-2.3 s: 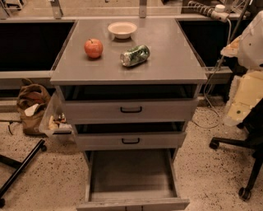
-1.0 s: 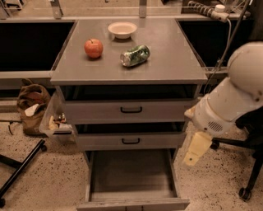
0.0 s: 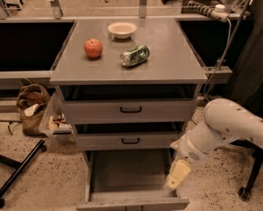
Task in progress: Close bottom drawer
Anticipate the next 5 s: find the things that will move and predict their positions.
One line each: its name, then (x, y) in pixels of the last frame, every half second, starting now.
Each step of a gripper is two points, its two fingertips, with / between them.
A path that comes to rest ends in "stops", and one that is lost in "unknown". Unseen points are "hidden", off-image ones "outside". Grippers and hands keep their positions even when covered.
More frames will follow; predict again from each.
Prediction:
gray drawer with black handle: (133, 181) (133, 181) (133, 181) (133, 181) (133, 181) (133, 181) (133, 181) (133, 181) (133, 181) (132, 176) (132, 174)
white gripper with yellow fingers: (168, 190)/(171, 145) (162, 205)/(164, 169) (155, 209)/(154, 188) (155, 209)/(154, 190) (153, 209)/(153, 195) (151, 209)/(152, 199) (145, 209)/(148, 204) (139, 209)/(144, 208) (138, 209)/(144, 209) (132, 209)/(141, 204) (129, 209)/(139, 198)

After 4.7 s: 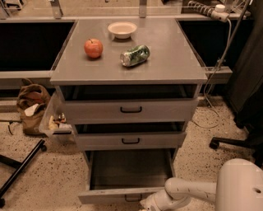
gray drawer with black handle: (132, 174) (132, 174) (131, 171) (131, 167) (131, 166) (131, 166) (131, 166) (131, 166) (131, 166) (131, 162) (130, 159)
white gripper with yellow fingers: (131, 209)/(140, 202) (129, 209)/(138, 197) (125, 209)/(136, 188) (123, 207)/(134, 183) (120, 200)/(131, 176) (118, 195)/(130, 171) (121, 196)/(134, 171) (127, 200)/(140, 178) (128, 201)/(142, 180) (126, 198)/(140, 178) (121, 194)/(134, 175)

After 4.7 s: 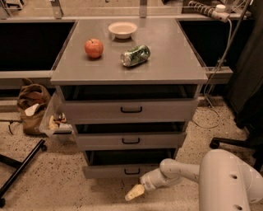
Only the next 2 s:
white gripper with yellow fingers: (126, 199)/(140, 178) (118, 192)/(131, 173) (115, 187)/(128, 168) (115, 183)/(127, 165) (114, 179)/(126, 162)

